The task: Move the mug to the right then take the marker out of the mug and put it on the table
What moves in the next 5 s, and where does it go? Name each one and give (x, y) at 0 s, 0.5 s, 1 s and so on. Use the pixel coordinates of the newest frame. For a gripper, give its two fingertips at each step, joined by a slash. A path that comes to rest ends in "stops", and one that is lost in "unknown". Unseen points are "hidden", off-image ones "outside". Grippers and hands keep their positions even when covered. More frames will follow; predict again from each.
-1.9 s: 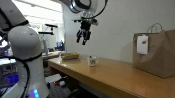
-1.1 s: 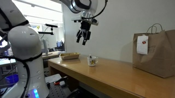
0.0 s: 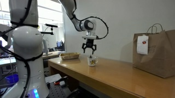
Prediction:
white mug with yellow print: (92, 62) (92, 62) (92, 62) (93, 62) (102, 62) (111, 64) (114, 65) (113, 64) stops
black and white marker: (91, 60) (91, 60) (91, 60) (92, 60) (102, 61) (111, 61) (115, 63) (113, 62) stops
gripper: (92, 54)/(85, 53) (93, 59)/(85, 58) (92, 60)/(85, 60) (91, 63)/(87, 63) (96, 63)/(95, 63) (106, 63)/(105, 63) (110, 64)/(109, 64) (109, 63)/(106, 63) (109, 61)/(102, 61) (109, 60)/(102, 60) (108, 58)/(101, 58)

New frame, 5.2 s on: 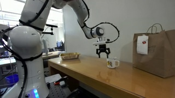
gripper: (107, 58)/(100, 58) (105, 55)/(98, 55) (106, 52)/(99, 51) (110, 50)/(103, 49) (111, 52)/(108, 50) (110, 56)/(108, 54) (111, 59)/(109, 57) (112, 59)/(111, 57) (111, 59)/(109, 57) (113, 61)/(111, 59) (114, 62)/(112, 61)

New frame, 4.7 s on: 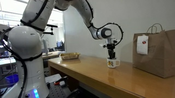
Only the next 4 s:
black and white marker: (112, 62) (111, 58) (110, 54) (107, 51) (97, 56) (94, 63) (93, 67) stops
gripper: (113, 61)/(111, 60) (114, 62)/(113, 62) (113, 58)/(112, 58) (109, 51)/(108, 51) (98, 56)/(97, 55) (95, 65)/(93, 64) (97, 67)/(92, 66) (97, 55)/(89, 54) (95, 46)/(87, 46)

